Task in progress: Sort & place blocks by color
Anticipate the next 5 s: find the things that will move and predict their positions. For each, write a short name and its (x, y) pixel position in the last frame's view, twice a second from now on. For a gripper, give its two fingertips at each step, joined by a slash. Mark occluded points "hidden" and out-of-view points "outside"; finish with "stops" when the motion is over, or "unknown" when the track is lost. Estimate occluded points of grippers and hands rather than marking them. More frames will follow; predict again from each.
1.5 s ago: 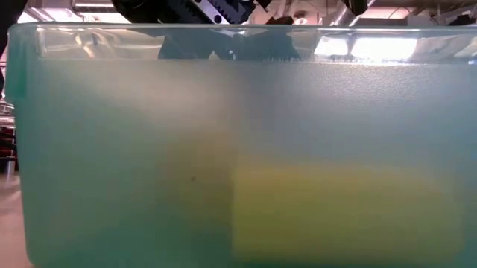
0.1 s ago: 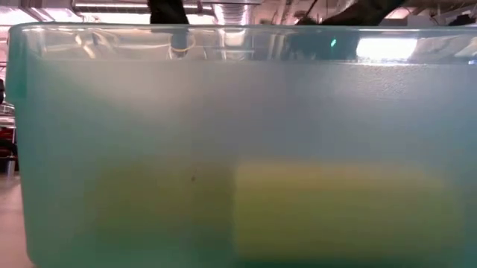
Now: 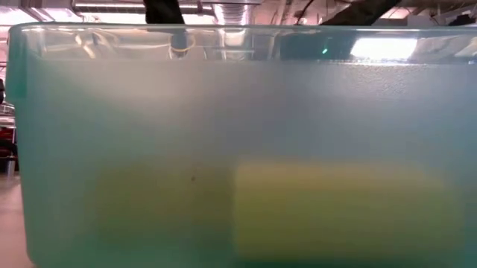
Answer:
left gripper: outside outside outside (136, 51)/(129, 25) (136, 48)/(128, 22) (140, 44)/(133, 24) (153, 42)/(145, 27) (162, 49)/(154, 27) (164, 52)/(155, 28) (164, 54)/(159, 33) (166, 58)/(170, 44)
right gripper: (276, 97)/(306, 100) (274, 102)/(304, 107) (273, 107)/(303, 114) (265, 113)/(294, 120) (242, 115)/(272, 123) (250, 112)/(279, 118) (262, 109)/(292, 113) (268, 113)/(297, 117) (278, 109)/(308, 113) (292, 99)/(322, 102) (304, 94)/(334, 97)

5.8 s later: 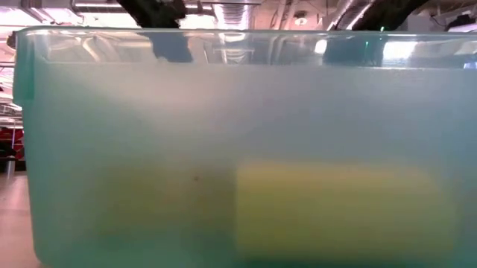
left gripper: (168, 65)/(188, 63) (186, 98)/(213, 92) (190, 125)/(216, 117) (190, 127)/(216, 119) (177, 116)/(203, 110) (149, 99)/(176, 95) (130, 95)/(159, 91) (130, 85)/(157, 82) (141, 71)/(164, 69) (155, 47)/(170, 46) (154, 22)/(161, 23)
right gripper: (324, 86)/(354, 89) (340, 86)/(368, 89) (347, 86)/(373, 89) (347, 86)/(373, 89) (346, 86)/(372, 89) (342, 86)/(369, 89) (337, 86)/(364, 89) (324, 79)/(349, 83) (304, 68)/(329, 73) (275, 47)/(288, 42) (276, 23)/(277, 10)

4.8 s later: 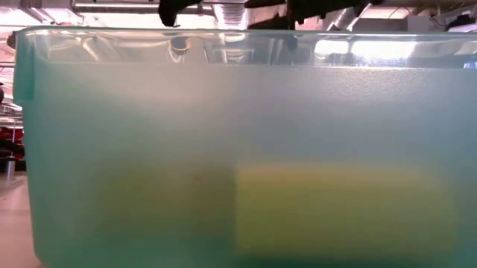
left gripper: (165, 24)/(173, 25) (136, 19)/(142, 20) (123, 38)/(135, 38) (111, 57)/(127, 56) (96, 64)/(114, 60) (82, 67)/(101, 61) (78, 69)/(98, 63) stops
right gripper: (248, 27)/(245, 4) (318, 18)/(323, 19) (330, 34)/(337, 40) (342, 50)/(351, 61) (373, 60)/(385, 69) (410, 67)/(425, 74) stops

